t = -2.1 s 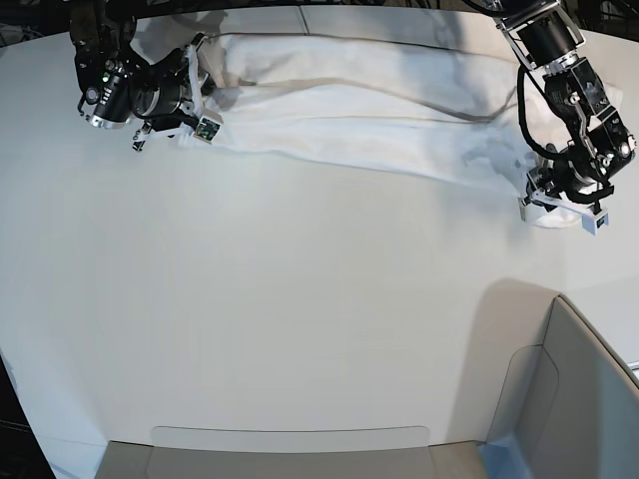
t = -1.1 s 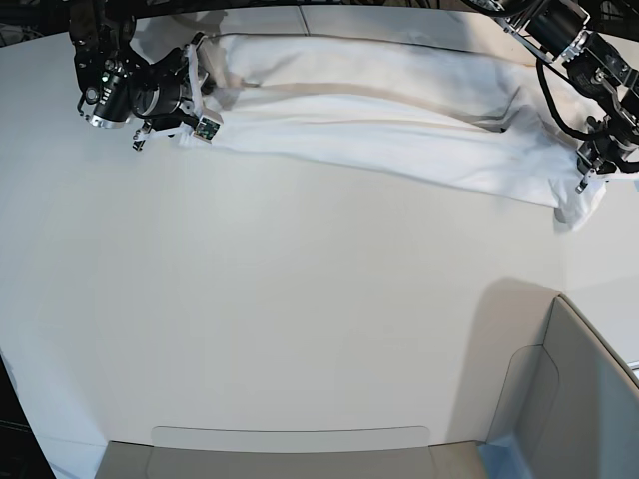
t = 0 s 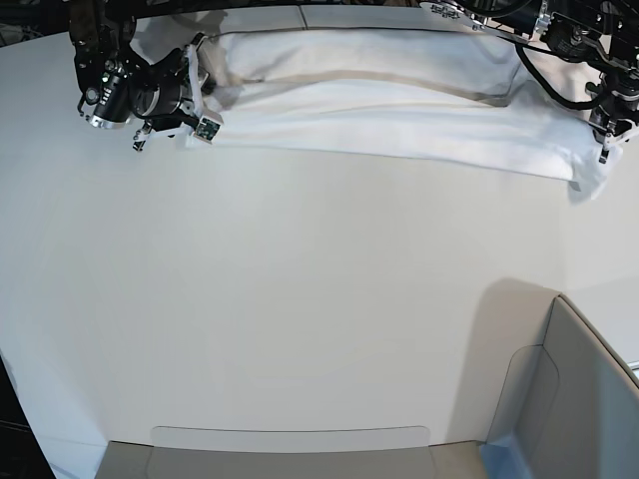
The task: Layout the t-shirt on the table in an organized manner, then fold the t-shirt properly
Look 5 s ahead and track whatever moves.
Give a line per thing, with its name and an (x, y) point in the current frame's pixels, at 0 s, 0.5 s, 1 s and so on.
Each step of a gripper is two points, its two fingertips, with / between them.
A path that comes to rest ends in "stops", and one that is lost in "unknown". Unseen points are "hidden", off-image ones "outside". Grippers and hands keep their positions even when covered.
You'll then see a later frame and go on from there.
white t-shirt: (412, 97) (411, 97) (410, 97) (410, 97) (410, 97) (410, 98) (408, 99) (384, 115) (356, 135) (361, 139) (367, 142)
robot's left gripper: (603, 143)/(602, 145) (572, 110)/(572, 112) (576, 106)/(576, 108) (574, 98)/(570, 113) (604, 70)/(602, 86) (602, 163)/(593, 175) (583, 125)/(579, 132) (531, 158)/(527, 164) (514, 190)/(511, 197) (555, 197)/(554, 205) (564, 201)/(560, 208)
robot's right gripper: (205, 90)/(193, 106) (205, 89)/(193, 106) (205, 89)/(193, 106) (202, 89)/(190, 106) (199, 93)/(187, 110) (199, 96)/(187, 113) (199, 96)/(187, 113) (183, 121)/(170, 137) (132, 155)/(116, 168) (144, 212)/(127, 223) (168, 181)/(151, 188)

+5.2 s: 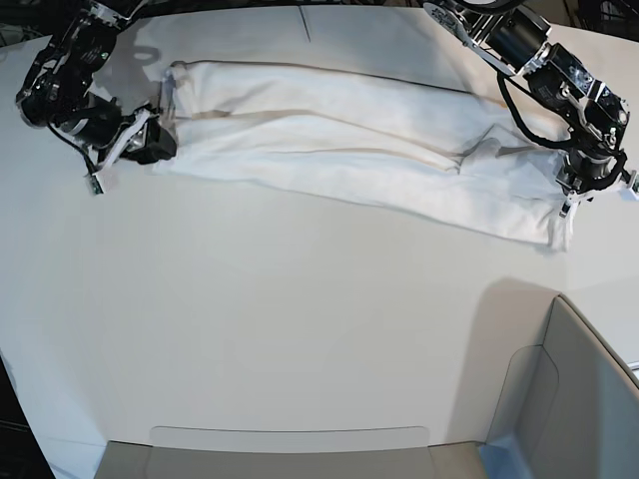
white t-shirt: (368, 144) (368, 144) (368, 144) (368, 144) (368, 144) (369, 144) (373, 144) (377, 145) (347, 166) (346, 172) (355, 174)
robot's left gripper: (568, 199)/(564, 206) (554, 198)/(549, 204) (551, 196)/(546, 202) (550, 196)/(545, 202) (550, 196)/(545, 202) (550, 195)/(545, 201) (546, 191)/(541, 197) (560, 198)/(555, 204) (559, 190)/(553, 196) (560, 192)/(555, 198) (565, 194)/(559, 200)
robot's right gripper: (167, 158)/(152, 161) (138, 116)/(126, 115) (179, 130)/(169, 129) (145, 124)/(133, 125) (151, 125)/(141, 122) (155, 118)/(145, 114) (198, 133)/(188, 131) (200, 134)/(198, 134) (147, 183)/(145, 184) (104, 233)/(101, 233) (239, 210)/(236, 213)

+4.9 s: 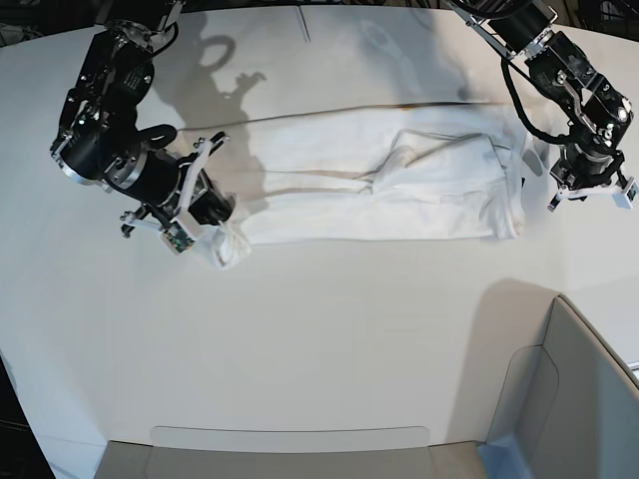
white t-shirt: (351, 175) (369, 174) (377, 173) stops
robot's left gripper: (564, 194)/(559, 200) (564, 194)/(559, 200) (564, 194)/(559, 200) (564, 193)/(558, 199) (564, 193)/(558, 199) (563, 193)/(558, 199) (562, 192)/(557, 198) (560, 185)/(539, 198) (568, 170)/(545, 170) (568, 186)/(548, 192) (557, 211)/(546, 214)
robot's right gripper: (224, 216)/(220, 218) (305, 194)/(302, 198) (339, 177)/(337, 180) (353, 189)/(351, 192) (389, 163)/(376, 190) (321, 214)/(309, 226) (322, 188)/(322, 189) (322, 183)/(322, 183) (318, 182)/(317, 182) stops

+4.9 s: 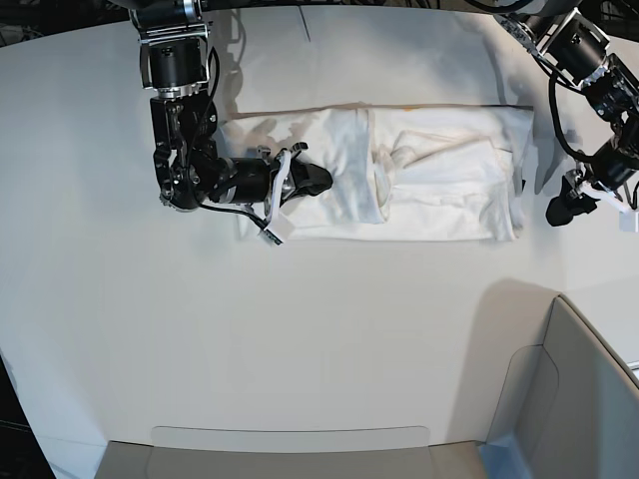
robot's left gripper: (563, 216)/(550, 220) (524, 179)/(512, 181) (523, 174)/(510, 175) (520, 169)/(505, 169) (499, 171)/(483, 169) (477, 172)/(469, 171) (513, 214)/(510, 214) (504, 195)/(501, 195) (500, 199)/(496, 198) (449, 202)/(445, 201) (448, 215)/(444, 214)
robot's right gripper: (317, 181)/(316, 182) (317, 182)/(316, 182) (317, 179)/(317, 180) (317, 180)/(316, 180) (316, 178)/(316, 179) (316, 178)/(315, 179) (322, 171)/(318, 173) (311, 168)/(307, 171) (315, 168)/(311, 171) (319, 168)/(315, 171) (326, 190)/(326, 190)

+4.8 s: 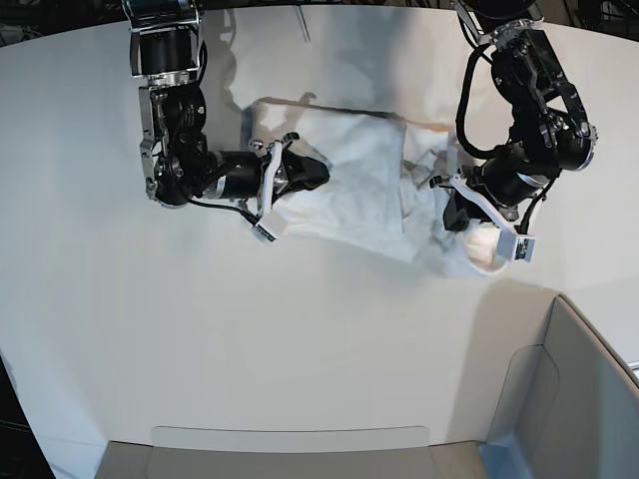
white t-shirt: (377, 184) (377, 185) (372, 188) (366, 192) (417, 212) (411, 204) (406, 202) (397, 197) (399, 204) stops
robot's left gripper: (448, 219)/(444, 219) (442, 215)/(438, 214) (388, 207)/(384, 207) (416, 233)/(412, 232) (472, 269)/(467, 268) (427, 248)/(422, 246) (403, 212)/(399, 210) (363, 184)/(360, 182) (375, 216)/(371, 213) (381, 223)/(373, 219) (394, 223)/(367, 212)
robot's right gripper: (320, 178)/(319, 178) (293, 193)/(292, 194) (242, 180)/(242, 181) (250, 177)/(249, 178) (322, 187)/(321, 188) (352, 188)/(351, 188) (346, 192)/(345, 193) (337, 179)/(336, 180) (325, 173)/(324, 173) stops

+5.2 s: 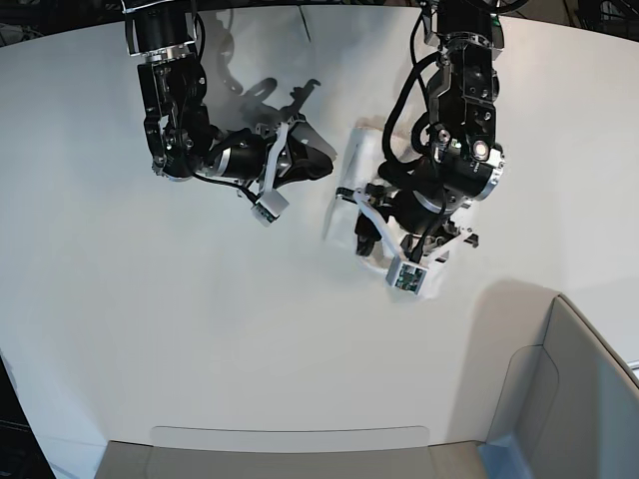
white t-shirt: (401, 207) (404, 208) (403, 208) (388, 196) (388, 195) (383, 193) (381, 192) (381, 192) (381, 191) (385, 194) (401, 208)
robot's left gripper: (387, 250)/(358, 238) (457, 280)/(444, 278) (385, 200)/(385, 200) (358, 168)/(358, 168) (334, 214)/(334, 214) (372, 262)/(371, 261) (454, 248)/(454, 248) (489, 172)/(488, 172) (466, 207)/(466, 207) (460, 145)/(459, 145) (363, 130)/(363, 130)
robot's right gripper: (323, 173)/(322, 173) (318, 174)/(317, 174) (299, 187)/(298, 187) (297, 186)/(297, 187) (298, 181)/(297, 181) (298, 181)/(297, 181) (297, 176)/(296, 177) (308, 175)/(308, 176) (306, 160)/(306, 160) (314, 172)/(313, 172) (360, 208)/(359, 208)

